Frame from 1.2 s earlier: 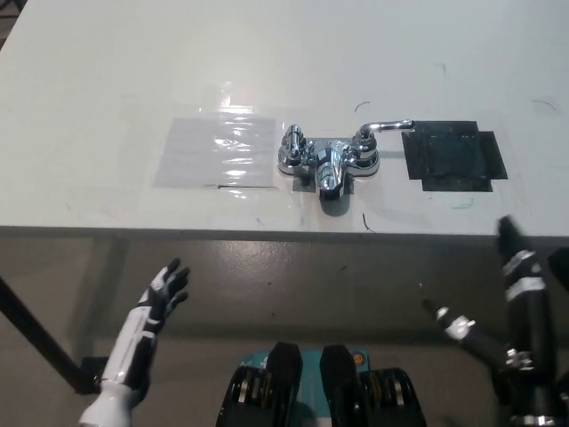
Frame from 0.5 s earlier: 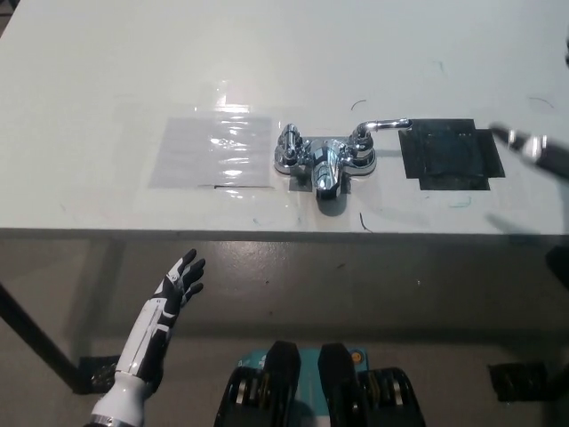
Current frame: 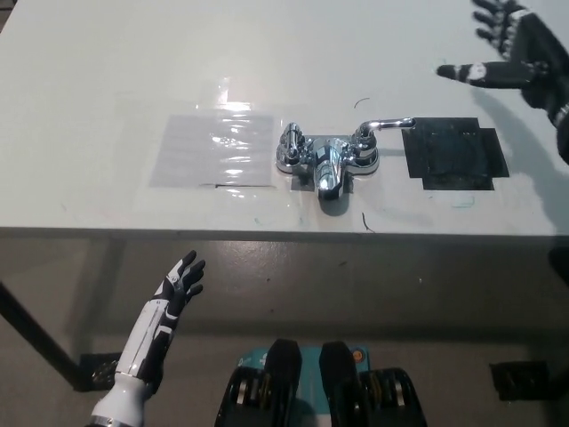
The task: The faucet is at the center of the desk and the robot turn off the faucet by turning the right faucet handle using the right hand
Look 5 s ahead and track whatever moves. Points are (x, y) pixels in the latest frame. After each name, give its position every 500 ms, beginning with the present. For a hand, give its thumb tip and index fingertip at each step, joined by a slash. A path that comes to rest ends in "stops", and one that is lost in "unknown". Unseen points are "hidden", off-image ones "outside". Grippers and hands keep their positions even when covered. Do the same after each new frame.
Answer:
chrome faucet lever handle: (381, 130) (381, 130) (381, 130) (381, 130) (381, 130) (381, 130) (378, 131) (370, 132) (361, 136) (357, 138) (354, 139)
right robot hand: (437, 71)/(476, 0) (383, 70)/(402, 1) (344, 108)/(354, 39) (354, 124)/(363, 57) (363, 135)/(374, 69) (357, 142)/(370, 78) (351, 151)/(365, 89) (342, 154)/(353, 93) (331, 164)/(333, 101) (323, 165)/(333, 99) (307, 159)/(336, 93)

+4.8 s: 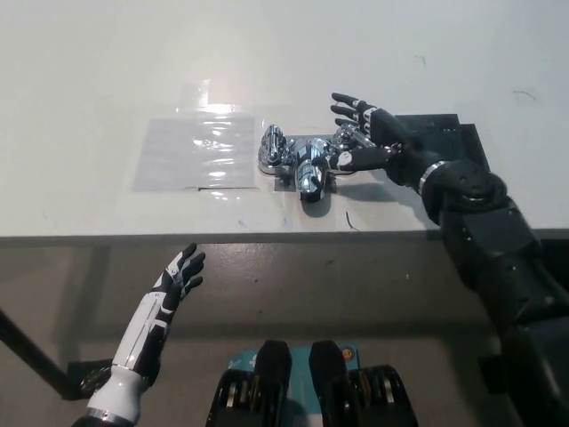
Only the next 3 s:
right robot hand: (312, 162)/(333, 95) (300, 154)/(340, 90) (296, 133)/(357, 76) (317, 68)/(400, 26) (402, 31)/(493, 23) (495, 188)/(556, 137) (442, 316)/(514, 223)

